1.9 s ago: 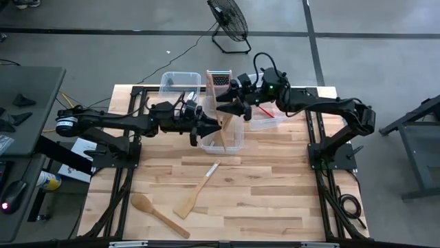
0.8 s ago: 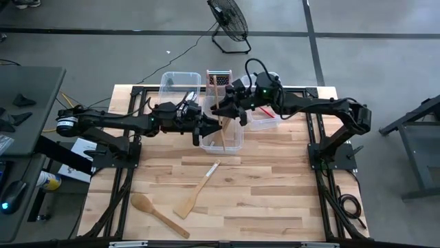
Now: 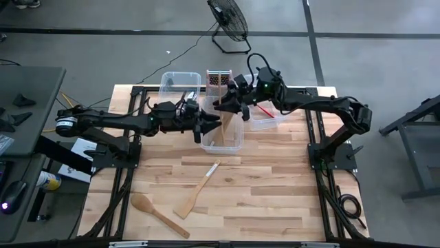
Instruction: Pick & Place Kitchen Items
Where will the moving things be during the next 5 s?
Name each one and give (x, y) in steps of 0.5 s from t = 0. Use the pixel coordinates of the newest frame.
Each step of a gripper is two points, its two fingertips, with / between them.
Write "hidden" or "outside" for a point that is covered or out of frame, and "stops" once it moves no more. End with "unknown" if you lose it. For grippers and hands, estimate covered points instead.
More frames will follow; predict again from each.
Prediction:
flat wooden turner: (221, 111) (221, 96) (223, 92) (226, 100) (225, 112) (225, 118) stops
robot's left gripper: (221, 120)/(222, 125) (208, 113)/(210, 119) (188, 101)/(190, 108) (175, 91)/(180, 98) (167, 83)/(173, 91) (167, 84)/(174, 92) (164, 84)/(170, 92) (170, 104)/(174, 112) (167, 145)/(165, 153) (164, 164)/(161, 172) (156, 184)/(151, 196)
robot's right gripper: (216, 106)/(214, 103) (216, 87)/(217, 86) (219, 84)/(221, 83) (223, 90)/(226, 89) (222, 102)/(225, 102) (222, 110)/(228, 110) (223, 108)/(230, 107) (238, 100)/(245, 98) (254, 96)/(260, 92) (257, 108)/(263, 103) (257, 115)/(261, 108)

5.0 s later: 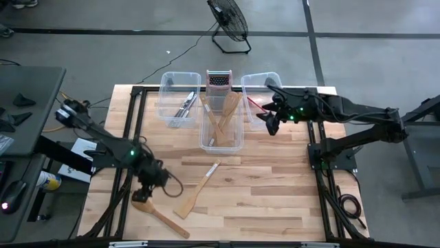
wooden spoon: (157, 214) (157, 214) (157, 214) (157, 214) (157, 214) (157, 214) (159, 214) (160, 214) (171, 207) (195, 188) (213, 163)
robot's left gripper: (156, 184)/(151, 196) (154, 200)/(149, 212) (157, 206)/(150, 219) (161, 208)/(153, 219) (163, 206)/(156, 215) (162, 208)/(157, 214) (160, 210)/(158, 213) (160, 211)/(158, 215) (164, 212)/(163, 216) (195, 190)/(194, 194) (212, 163)/(212, 167)
robot's right gripper: (257, 115)/(261, 108) (257, 120)/(261, 113) (257, 119)/(262, 112) (258, 119)/(263, 113) (258, 120)/(263, 114) (258, 122)/(263, 115) (258, 122)/(263, 115) (259, 123)/(263, 116) (259, 124)/(263, 116) (259, 124)/(263, 116) (259, 131)/(261, 122)

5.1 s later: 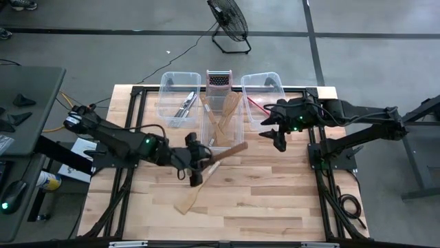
wooden spoon: (217, 158) (225, 139) (232, 125) (232, 125) (233, 125) (233, 125) (233, 123) (235, 118) (236, 113) (248, 98) (263, 82)
robot's left gripper: (214, 159)/(214, 162) (223, 138)/(225, 142) (228, 126)/(229, 130) (228, 127)/(229, 130) (231, 127)/(232, 131) (232, 126)/(233, 130) (232, 126)/(233, 130) (232, 126)/(233, 130) (231, 124)/(233, 130) (221, 118)/(223, 124) (191, 99)/(196, 106)
robot's right gripper: (259, 134)/(261, 125) (256, 138)/(255, 128) (243, 130)/(243, 119) (237, 128)/(236, 115) (232, 131)/(230, 116) (232, 129)/(230, 119) (231, 123)/(230, 118) (232, 121)/(231, 117) (232, 117)/(231, 113) (235, 104)/(236, 100) (258, 78)/(261, 76)

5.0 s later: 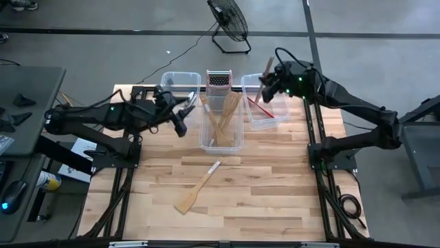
wooden spoon: (263, 82) (272, 83) (269, 95) (267, 97) (263, 99) stops
robot's left gripper: (191, 99)/(196, 106) (172, 74)/(181, 83) (167, 70)/(175, 78) (169, 72)/(177, 81) (170, 74)/(177, 83) (171, 93)/(178, 100) (176, 115)/(181, 122) (182, 129)/(187, 137) stops
robot's right gripper: (258, 78)/(261, 76) (270, 74)/(274, 73) (264, 88)/(268, 87) (264, 89)/(269, 86) (262, 87)/(270, 82) (265, 81)/(272, 75) (265, 81)/(272, 74) (264, 81)/(272, 75) (265, 81)/(272, 75) (259, 85)/(267, 80) (255, 93)/(263, 88)

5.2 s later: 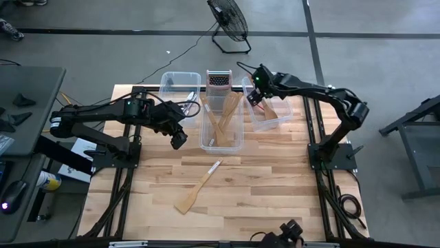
wooden spoon: (263, 100) (263, 100) (264, 100) (266, 95) (265, 90) (262, 84) (256, 83) (235, 100) (224, 112) (220, 117) (219, 118)
robot's left gripper: (182, 128)/(187, 136) (182, 128)/(187, 136) (182, 128)/(187, 136) (182, 128)/(187, 136) (182, 128)/(187, 136) (182, 125)/(187, 133) (182, 117)/(186, 126) (187, 122)/(190, 130) (179, 126)/(180, 132) stops
robot's right gripper: (255, 94)/(264, 88) (255, 96)/(264, 91) (257, 95)/(260, 93) (259, 90)/(261, 88) (266, 73)/(269, 71) (265, 65)/(268, 64) (253, 75)/(256, 73) (231, 91)/(233, 89) (215, 107)/(218, 106) (213, 111)/(217, 110) (214, 111)/(220, 109)

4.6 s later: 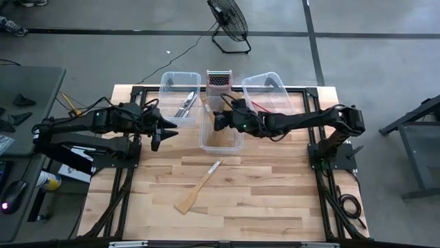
robot's left gripper: (177, 126)/(178, 133) (176, 127)/(177, 134) (178, 133)/(179, 140) (184, 151)/(187, 159) (191, 169)/(197, 177) (193, 178)/(202, 186) (194, 183)/(203, 190) (193, 184)/(202, 192) (193, 188)/(199, 194) (193, 192)/(196, 195) (193, 193)/(196, 196)
robot's right gripper: (214, 112)/(219, 111) (215, 110)/(221, 108) (238, 100)/(244, 96) (261, 97)/(267, 93) (271, 103)/(276, 97) (271, 104)/(276, 97) (270, 106)/(275, 100) (270, 107)/(275, 100) (270, 107)/(275, 100) (271, 107)/(276, 100) (275, 106)/(279, 100)

